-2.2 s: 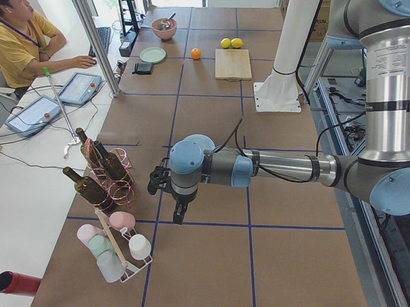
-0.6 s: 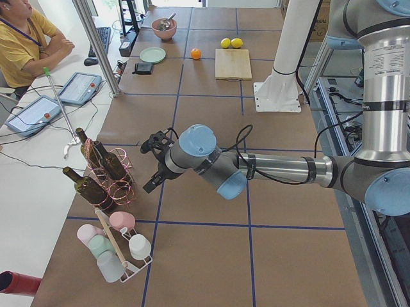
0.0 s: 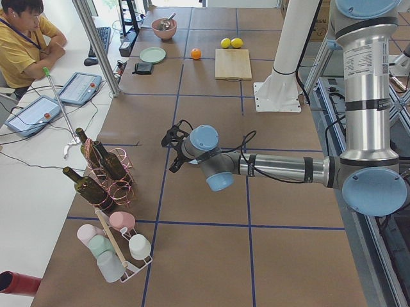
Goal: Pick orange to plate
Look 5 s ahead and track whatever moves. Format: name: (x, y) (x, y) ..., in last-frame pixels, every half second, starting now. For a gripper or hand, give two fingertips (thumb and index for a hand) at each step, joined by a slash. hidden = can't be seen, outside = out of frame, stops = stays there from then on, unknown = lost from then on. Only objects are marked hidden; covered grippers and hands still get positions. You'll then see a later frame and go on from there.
light blue plate: (196, 149) (196, 149) (196, 149) (196, 148) (195, 140) (194, 132) (191, 117) (185, 93) (188, 93) stops
hand on the left: (40, 53)/(38, 59) (40, 52)/(40, 54) (40, 50)/(41, 48) (40, 49)/(42, 44) stops
robot's left gripper: (173, 167)/(184, 151) (184, 170)/(189, 155) (189, 168)/(192, 159) (190, 168)/(192, 160) (190, 166)/(190, 163) (190, 155)/(191, 155) (182, 119)/(182, 119) (184, 99)/(184, 99) (187, 101)/(187, 101) (186, 104)/(188, 98) (173, 103)/(180, 93)

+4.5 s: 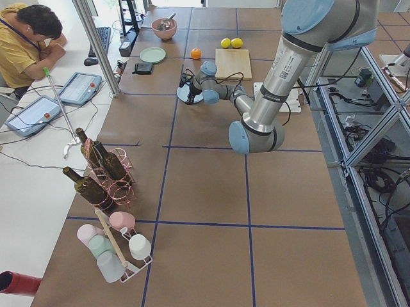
orange: (196, 54) (196, 54) (196, 54) (196, 54) (196, 54) (196, 54) (196, 54) (196, 54) (196, 54) (195, 58) (193, 63)
hand on the right: (58, 45)/(62, 47) (58, 45)/(62, 47) (58, 45)/(62, 47) (58, 45)/(62, 47) (58, 45)/(62, 47) (51, 38)/(55, 38) (43, 30)/(47, 28) (36, 23)/(39, 20) (31, 20)/(34, 16) (29, 19)/(33, 14) (29, 18)/(33, 13)
robot's left gripper: (186, 104)/(188, 99) (174, 103)/(181, 93) (156, 127)/(167, 115) (161, 185)/(171, 166) (180, 215)/(187, 193) (182, 222)/(190, 199) stops
robot's right gripper: (201, 5)/(199, 1) (200, 5)/(197, 0) (199, 5)/(196, 1) (199, 7)/(195, 3) (196, 15)/(192, 11) (194, 35)/(190, 29) (193, 52)/(190, 45) (193, 56)/(191, 49) (195, 59)/(192, 52) (196, 61)/(193, 54) (192, 70)/(190, 64)

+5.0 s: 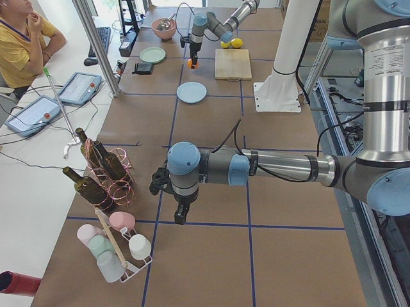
orange: (193, 64) (191, 77) (190, 87) (192, 90) stops
hand on the right: (29, 18)/(33, 13) (32, 20)/(35, 15) (38, 25)/(41, 22) (54, 38)/(57, 38) (57, 41)/(61, 42) stops
robot's right gripper: (191, 71)/(190, 65) (185, 86)/(186, 79) (190, 94)/(190, 87) (191, 96)/(191, 87) (183, 86)/(184, 77) (180, 52)/(177, 44) (185, 23)/(179, 17) (200, 11)/(196, 4) (209, 11)/(206, 5) stops

